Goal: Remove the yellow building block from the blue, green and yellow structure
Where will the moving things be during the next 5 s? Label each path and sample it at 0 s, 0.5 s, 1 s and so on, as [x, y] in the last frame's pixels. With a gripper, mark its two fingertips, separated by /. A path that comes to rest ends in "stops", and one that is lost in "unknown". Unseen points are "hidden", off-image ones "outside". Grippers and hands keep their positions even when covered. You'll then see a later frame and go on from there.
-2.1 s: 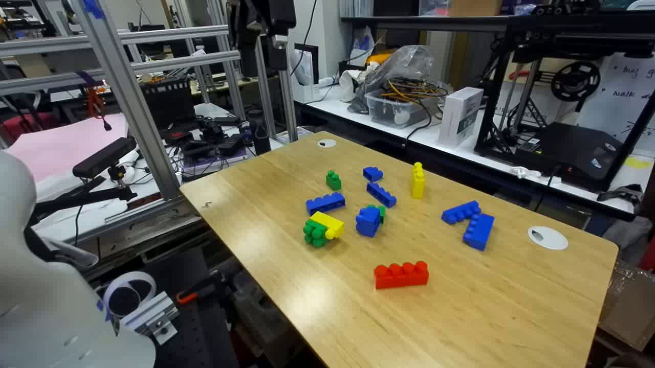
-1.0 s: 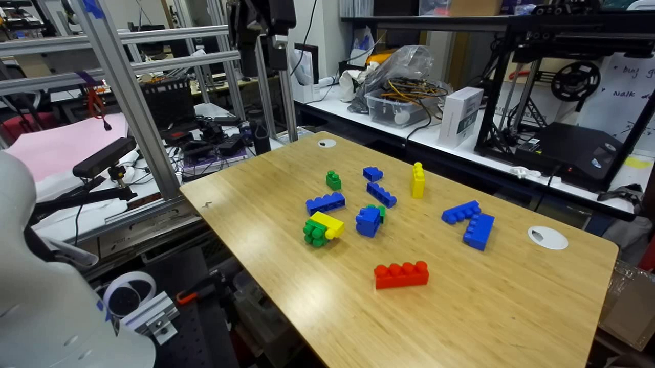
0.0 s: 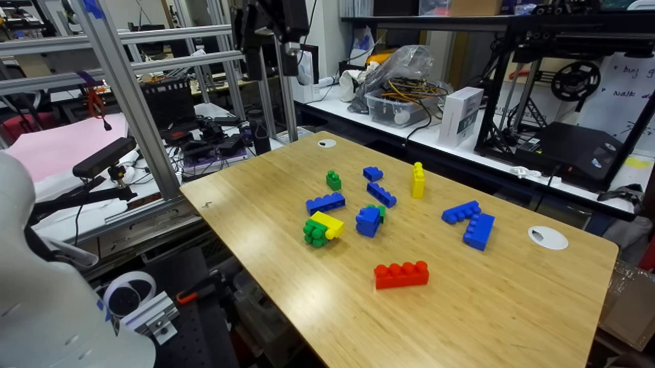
gripper: [293, 74]/[259, 80] [352, 124]/[306, 124] [355, 148]/[310, 150] [358, 147]/[313, 150] [387, 184]/[351, 193] [379, 190]/[357, 203] [358, 194]/[346, 210] [338, 203]/[328, 219] [337, 211]/[323, 227] [339, 213]/[320, 229] [347, 216]/[326, 232]

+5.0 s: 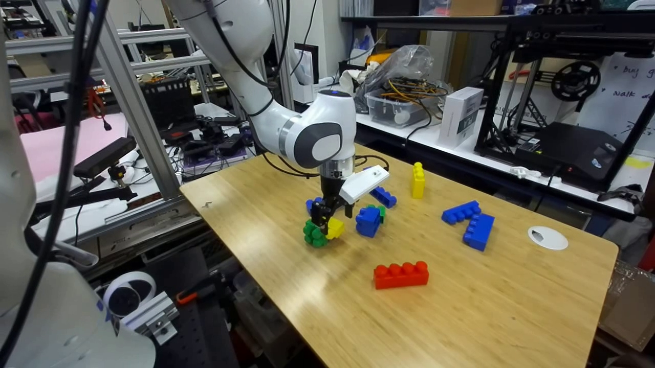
green and blue block structure: [319, 232] [319, 232] [319, 232] [319, 232] [319, 232] [319, 232] [319, 232] [320, 230] [314, 232] [306, 232] [304, 227]
gripper: [347, 216]/[326, 232] [347, 217]/[326, 233] [346, 217]/[325, 233] [346, 217]/[325, 233] [347, 216]/[328, 232] [350, 217]/[333, 234] [346, 220]/[329, 236] [343, 224]/[331, 236] [340, 228]/[328, 239] [332, 237]/[320, 246] [322, 232]/[308, 236]

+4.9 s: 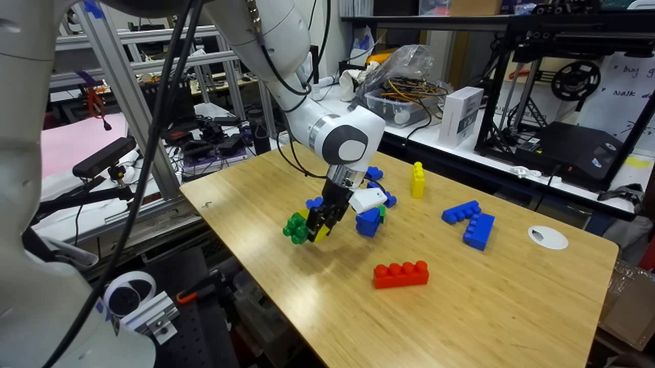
yellow building block: [313, 225] [321, 226] [326, 227] [325, 227] [326, 230] [333, 229] [339, 223] [346, 219] [359, 236] [375, 244] [375, 243]
green and blue block structure: [302, 228] [309, 223] [315, 220] [315, 221] [316, 221] [305, 222] stops
blue square block: [367, 222] [367, 222] [367, 222] [367, 222] [367, 222] [367, 222] [368, 220] [369, 219] [382, 223] [392, 227] [392, 227]
gripper: [325, 234]/[312, 240] [327, 233]/[311, 233] [337, 238]/[319, 232] [332, 238]/[314, 228] [330, 241]/[314, 230] [336, 241]/[320, 229] [347, 236]/[331, 224] [354, 228]/[335, 221] [370, 246]/[350, 238] [387, 256]/[366, 247] [381, 243]/[351, 232]

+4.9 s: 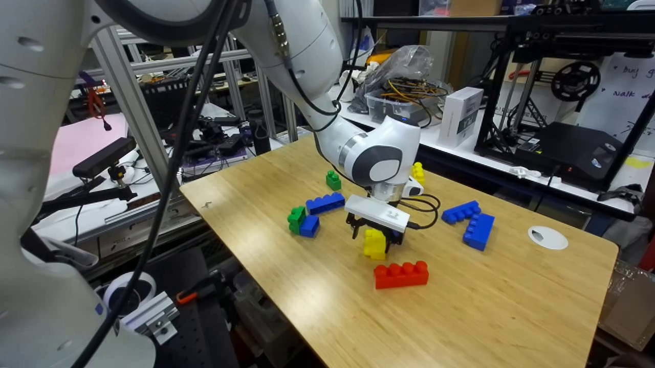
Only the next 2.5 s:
gripper: [386, 250]/[357, 239] [364, 222]/[334, 214] [359, 198]/[328, 193] [360, 186]/[332, 179] stops

